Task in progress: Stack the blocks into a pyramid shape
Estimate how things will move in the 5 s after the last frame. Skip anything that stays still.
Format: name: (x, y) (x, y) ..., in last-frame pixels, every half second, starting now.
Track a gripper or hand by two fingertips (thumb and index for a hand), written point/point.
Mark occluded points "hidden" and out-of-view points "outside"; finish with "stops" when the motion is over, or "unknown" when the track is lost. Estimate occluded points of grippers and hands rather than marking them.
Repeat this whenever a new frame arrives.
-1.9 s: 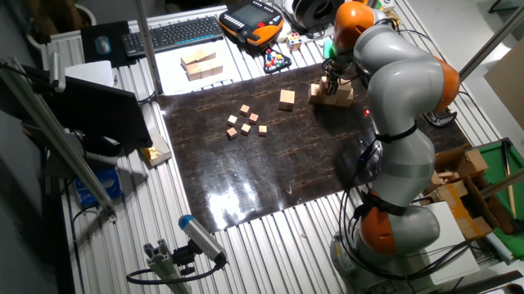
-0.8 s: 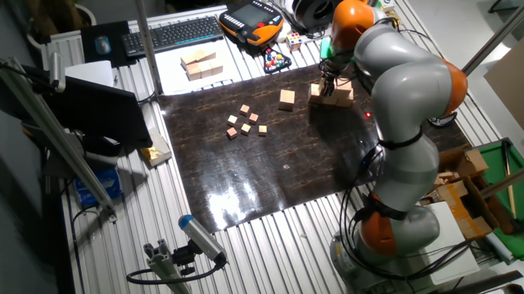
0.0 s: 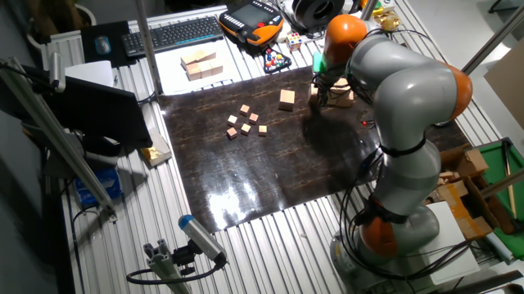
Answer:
gripper: (315, 86)/(316, 104) (309, 93)/(310, 110) (307, 96)/(311, 109) (307, 100)/(311, 107) (309, 103)/(309, 103) (308, 103)/(308, 103) (300, 99)/(300, 99) (295, 96)/(300, 98) (288, 94)/(303, 99) (282, 94)/(302, 98) (279, 96)/(299, 97)

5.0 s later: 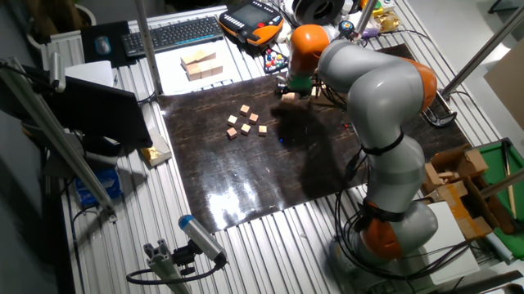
large wooden cube: (287, 100) (287, 100) (287, 100) (287, 100) (287, 100) (287, 100) (287, 100) (293, 96) (308, 90) (317, 88) (324, 87)
gripper: (279, 96)/(299, 97) (276, 97)/(296, 95) (276, 95)/(296, 94) (276, 94)/(295, 95) (275, 95)/(295, 96) (274, 97)/(294, 99) (277, 98)/(292, 98) (283, 94)/(298, 94) (296, 88)/(311, 89) (308, 85)/(323, 85) (312, 86)/(328, 86)

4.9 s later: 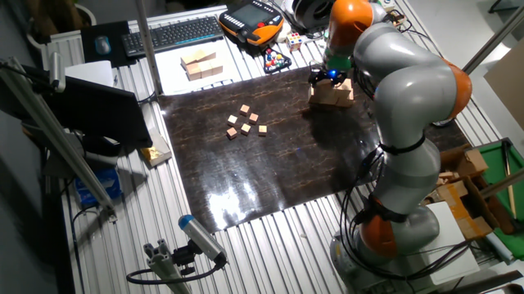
large wooden cube: (324, 87) (324, 87) (326, 86) (336, 80) (340, 79) stops
gripper: (313, 86)/(328, 86) (312, 86)/(328, 87) (313, 86)/(328, 86) (324, 79)/(339, 80) (331, 78)/(346, 78) stops

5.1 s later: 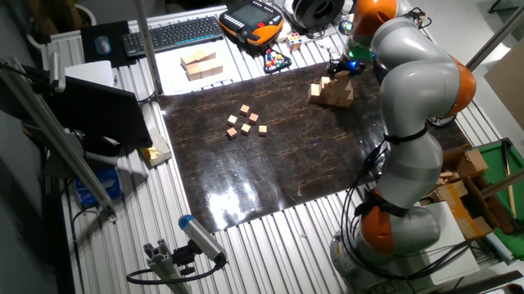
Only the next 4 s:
human hand: outside outside outside outside outside outside outside (194, 13)/(193, 19) (204, 16)/(205, 23)
gripper: (330, 77)/(344, 78) (329, 78)/(344, 79) (329, 77)/(346, 78) (330, 71)/(351, 72) (328, 72)/(345, 73) (324, 81)/(331, 82) (321, 89)/(321, 89) (321, 93)/(321, 93) unknown

